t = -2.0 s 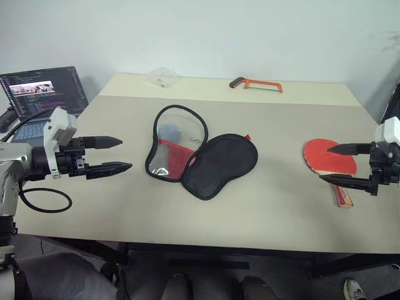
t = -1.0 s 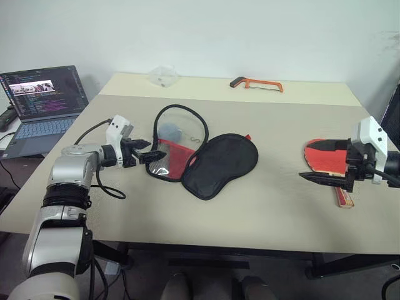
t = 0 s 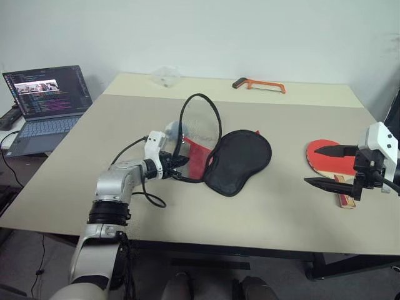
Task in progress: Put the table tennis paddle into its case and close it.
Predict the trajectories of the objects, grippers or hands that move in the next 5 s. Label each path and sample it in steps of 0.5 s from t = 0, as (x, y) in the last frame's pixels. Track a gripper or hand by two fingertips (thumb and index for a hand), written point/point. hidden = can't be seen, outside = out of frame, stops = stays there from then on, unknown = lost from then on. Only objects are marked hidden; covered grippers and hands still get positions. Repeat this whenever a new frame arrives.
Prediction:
red and black paddle case: (220, 149) (236, 146) (252, 136) (249, 138) (253, 142) (255, 144) (255, 145) (250, 148) (249, 149) stops
red table tennis paddle: (332, 164) (332, 164) (332, 164) (332, 164) (332, 164) (332, 164) (332, 164) (332, 164) (332, 164) (317, 158) (292, 146)
blue and white plush keychain: (177, 132) (196, 127) (201, 124) stops
left gripper: (179, 157)/(189, 159) (204, 160)/(212, 160) (229, 154)/(236, 151) (232, 157)/(238, 155) (243, 164)/(249, 164) (254, 170)/(260, 172) (239, 151)/(253, 162) (202, 151)/(214, 171) (191, 147)/(200, 171) (188, 145)/(197, 168) (187, 145)/(197, 169)
right gripper: (314, 151)/(304, 179) (311, 150)/(302, 178) (311, 151)/(302, 179) (313, 152)/(304, 180) (312, 151)/(303, 181) (310, 153)/(302, 182) (328, 149)/(311, 171) (344, 153)/(327, 176) (344, 168)/(329, 178) (324, 169)/(309, 174) (300, 159)/(285, 164)

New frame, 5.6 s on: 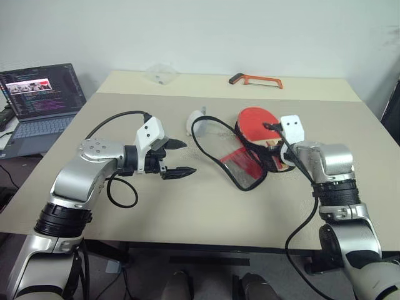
red and black paddle case: (246, 149) (246, 149) (246, 149) (246, 149) (246, 149) (246, 149) (254, 143) (265, 137) (264, 142) stops
left gripper: (187, 145)/(196, 169) (187, 148)/(197, 172) (186, 152)/(197, 176) (187, 150)/(197, 174) (186, 147)/(197, 171) (188, 151)/(199, 166) (219, 148)/(229, 150) (244, 126)/(252, 127) (217, 125)/(227, 130) (197, 138)/(209, 154) (187, 147)/(200, 169)
right gripper: (271, 146)/(258, 152) (271, 145)/(258, 150) (274, 142)/(261, 149) (276, 136)/(265, 147) (279, 118)/(272, 139) (291, 155)/(277, 179) (292, 148)/(277, 172) (305, 140)/(285, 155) (305, 142)/(286, 144) (291, 144)/(281, 147) (280, 144)/(275, 148)

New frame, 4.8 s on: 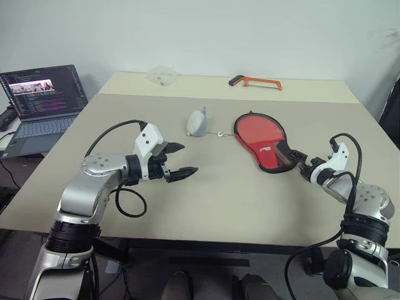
red and black paddle case: (264, 142) (259, 141) (253, 141) (247, 140) (239, 153) (225, 180) (218, 195) (221, 196) (223, 196) (226, 197) (226, 197)
red table tennis paddle: (263, 136) (257, 135) (251, 135) (246, 134) (238, 148) (225, 174) (217, 186) (219, 188) (221, 188) (225, 188) (225, 188)
blue and white plush keychain: (197, 123) (191, 124) (188, 124) (184, 124) (184, 125) (190, 133) (189, 142) (193, 142) (195, 142) (199, 142) (199, 142)
left gripper: (185, 146)/(199, 168) (189, 148)/(202, 171) (191, 148)/(204, 170) (192, 147)/(204, 169) (193, 148)/(205, 170) (195, 150)/(206, 173) (197, 150)/(207, 174) (199, 145)/(209, 168) (190, 132)/(205, 151) (190, 130)/(204, 147) (199, 135)/(209, 152)
right gripper: (283, 144)/(278, 149) (275, 142)/(271, 146) (269, 142)/(265, 145) (264, 141)/(259, 145) (254, 161)/(249, 165) (241, 198)/(237, 202) (233, 216)/(229, 220) (238, 207)/(232, 215) (259, 172)/(242, 184) (221, 174)/(209, 182) (220, 175)/(207, 183)

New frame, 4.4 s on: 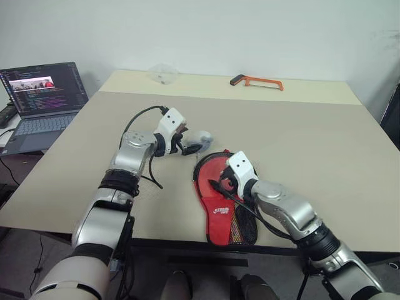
blue and white plush keychain: (199, 142) (199, 142) hidden (217, 119) (243, 121) (264, 127) (254, 143) (252, 144) (255, 141) stops
white handheld controller: hidden hidden hidden (31, 89) (58, 101) (62, 129) (25, 138) hidden hidden hidden hidden
left gripper: (188, 129)/(203, 146) (198, 137)/(208, 155) (201, 127)/(211, 140) (212, 117)/(223, 124) (235, 117)/(247, 126) (255, 123)/(265, 132) (247, 138)/(256, 146) (234, 141)/(241, 153) (220, 140)/(227, 158) (224, 164)/(234, 183) (228, 173)/(242, 192)
right gripper: (221, 174)/(209, 181) (220, 175)/(208, 182) (218, 176)/(207, 184) (216, 180)/(206, 190) (217, 183)/(208, 194) (217, 184)/(209, 196) (215, 184)/(207, 195) (227, 170)/(218, 186) (243, 154)/(232, 176) (261, 125)/(249, 140) (258, 120)/(247, 137)
human hand on the left: outside outside outside (42, 104)/(31, 71) (64, 117)/(72, 91) (65, 145)/(83, 123) (24, 152)/(55, 123) outside outside outside (31, 139)/(35, 118)

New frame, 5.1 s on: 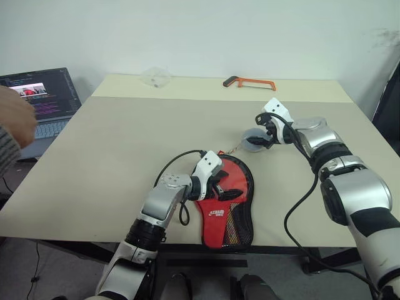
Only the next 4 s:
red and black paddle case: (223, 199) (223, 199) (227, 198) (236, 200) (240, 206) (239, 210) (238, 211) (235, 210) (231, 209)
red table tennis paddle: (221, 190) (221, 190) (225, 189) (234, 191) (239, 197) (238, 201) (237, 202) (234, 200) (230, 199)
blue and white plush keychain: (256, 140) (254, 141) (273, 139) (307, 173) (312, 227) (299, 256) (288, 291) (284, 242) (287, 218)
left gripper: (229, 174)/(243, 192) (228, 174)/(244, 192) (231, 172)/(246, 189) (239, 173)/(254, 191) (247, 175)/(262, 193) (248, 177)/(263, 195) (248, 178)/(261, 198) (243, 179)/(256, 200) (210, 171)/(216, 193)
right gripper: (256, 121)/(246, 139) (248, 134)/(244, 148) (267, 133)/(270, 148) (307, 166)/(308, 179) (317, 215)/(316, 234) (305, 246)/(304, 265) (293, 278)/(295, 293) (290, 227)/(293, 246) (281, 202)/(292, 231)
human hand on the left: (31, 139)/(35, 118) (63, 152)/(69, 131) (36, 165)/(43, 146) outside outside outside outside outside outside

